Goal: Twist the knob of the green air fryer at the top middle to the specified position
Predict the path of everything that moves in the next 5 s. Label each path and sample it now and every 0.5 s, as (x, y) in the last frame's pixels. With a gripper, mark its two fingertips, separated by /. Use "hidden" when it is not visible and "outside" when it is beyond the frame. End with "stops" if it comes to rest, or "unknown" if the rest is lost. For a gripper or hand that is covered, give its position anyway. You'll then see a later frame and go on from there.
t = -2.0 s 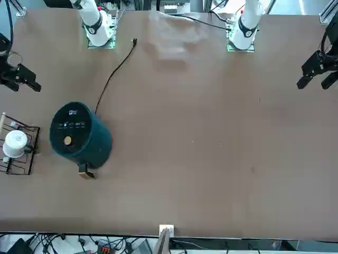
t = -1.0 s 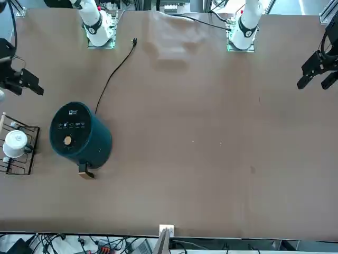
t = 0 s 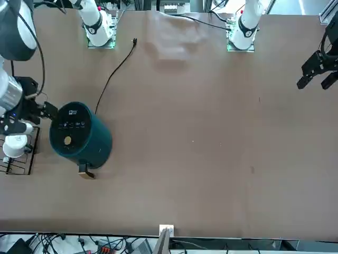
left gripper: (58, 118)/(38, 123) (63, 124)/(45, 131) (68, 130)/(51, 139) (73, 135)/(58, 148) (71, 133)/(60, 142) (69, 131)/(64, 135) (67, 130)/(65, 132) stops

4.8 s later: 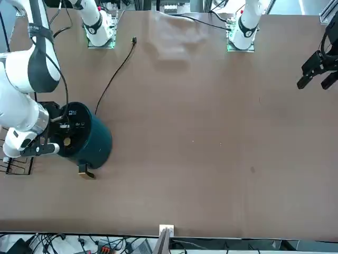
left gripper: (67, 129)/(66, 130) (67, 129)/(66, 131) (68, 130)/(65, 133) (71, 133)/(63, 138) (73, 137)/(63, 143) (72, 139)/(64, 144) (71, 140)/(65, 144) stops

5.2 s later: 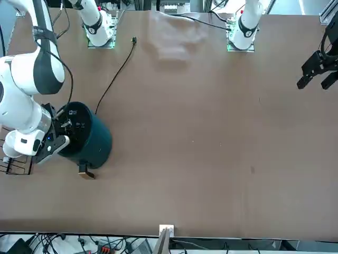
left gripper: (69, 138)/(67, 145) (69, 138)/(67, 145) (68, 138)/(68, 145) (67, 138)/(68, 146) (67, 138)/(69, 146) (66, 136)/(70, 148) (65, 133)/(71, 150) (67, 131)/(67, 151) (71, 130)/(58, 149) (68, 128)/(47, 138) (61, 125)/(37, 128)

